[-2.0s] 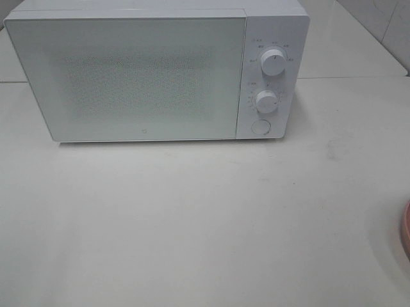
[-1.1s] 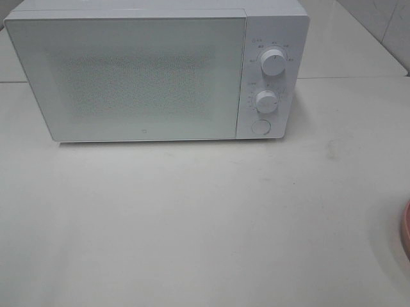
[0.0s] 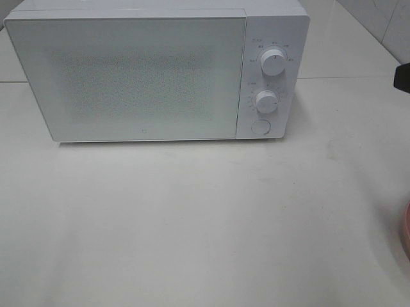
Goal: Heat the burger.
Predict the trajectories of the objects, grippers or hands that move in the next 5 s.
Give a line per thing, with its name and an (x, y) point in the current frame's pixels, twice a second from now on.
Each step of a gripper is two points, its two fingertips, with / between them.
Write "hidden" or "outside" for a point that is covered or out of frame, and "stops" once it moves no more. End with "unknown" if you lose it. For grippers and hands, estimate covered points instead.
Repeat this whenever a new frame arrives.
black robot gripper: outside outside outside (295, 122)/(299, 114) (270, 137)/(275, 134) (268, 136)/(274, 132) (284, 138)/(286, 132) (287, 144)/(287, 138) (285, 147)/(285, 141) (267, 147)/(267, 142) (264, 135)/(264, 130)

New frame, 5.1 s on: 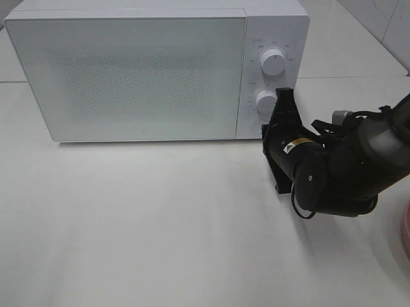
white microwave door: (133, 77) (133, 77) (133, 77) (129, 85) (112, 120) (97, 134) (88, 142) stops
black robot gripper: (264, 132)/(264, 127) (259, 132)/(259, 127) (259, 130)/(259, 125) (258, 129)/(258, 124) (258, 129)/(258, 124) (258, 131)/(258, 126) (262, 143)/(261, 138) (270, 174)/(267, 170) (283, 202)/(279, 198) (340, 214)/(335, 211) (381, 211)/(376, 209)

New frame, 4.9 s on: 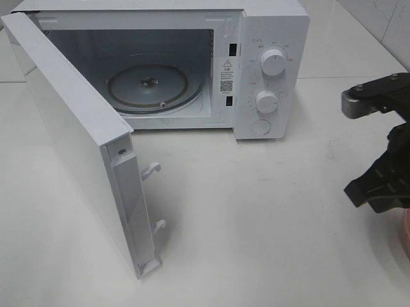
pink plate: (407, 229) (407, 229) (407, 229) (407, 229) (407, 229) (407, 229) hidden hidden hidden hidden (409, 185)
black robot gripper: (381, 211)/(376, 209) outside outside (407, 241)/(387, 249) (405, 249)/(382, 262) (405, 251)/(385, 264) (409, 249)/(405, 258) outside outside outside outside

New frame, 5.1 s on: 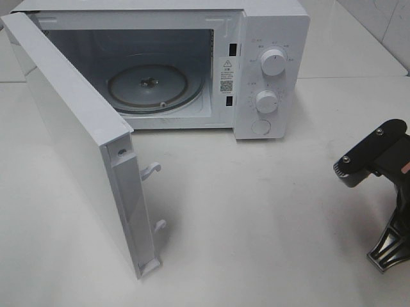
pink plate: (409, 185) (384, 186) (360, 187) (334, 187) (300, 185) (273, 179) (254, 169) (247, 166) (235, 164) (220, 157) (207, 144)
burger: hidden hidden hidden (327, 154) (284, 150) (254, 143) (233, 135) (224, 134) (215, 131) (202, 124) (191, 113)
black robot gripper: outside outside outside (355, 217)/(355, 233) (328, 217)/(328, 233) (308, 209)/(308, 225) (295, 196)/(296, 210) (295, 189)/(299, 201) (290, 184)/(294, 196) (275, 176)/(278, 187) (254, 162)/(258, 172)

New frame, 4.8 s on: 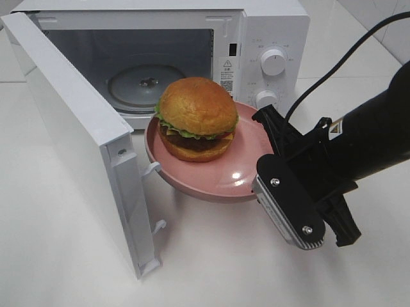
pink plate: (213, 151) (197, 133) (176, 113) (161, 107) (154, 99) (148, 91) (142, 82) (140, 77) (143, 78) (148, 82) (150, 83)
burger: (197, 119) (181, 104) (165, 85) (149, 82) (143, 75) (137, 68) (132, 60) (131, 55) (133, 57) (136, 62) (138, 63)
black robot gripper: (263, 169)/(266, 180) (240, 150)/(244, 160) (215, 127)/(218, 136) (195, 120)/(199, 129) (187, 112)/(190, 120) (178, 103)/(180, 112) (170, 94)/(173, 102) (167, 89)/(169, 97) (169, 89)/(171, 98) (172, 91)/(174, 103) (176, 88)/(177, 112)

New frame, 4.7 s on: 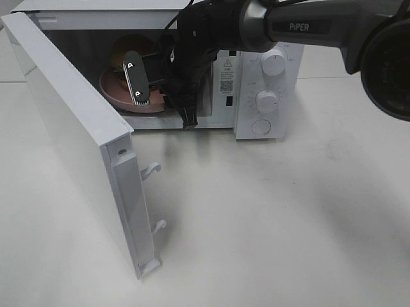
black robot gripper: (174, 91)/(176, 106) (178, 86)/(178, 115) (184, 83)/(184, 125) (201, 87)/(201, 131) (219, 94)/(217, 137) (238, 104)/(232, 145) (288, 136)/(275, 174) (358, 180)/(336, 219) outside outside outside

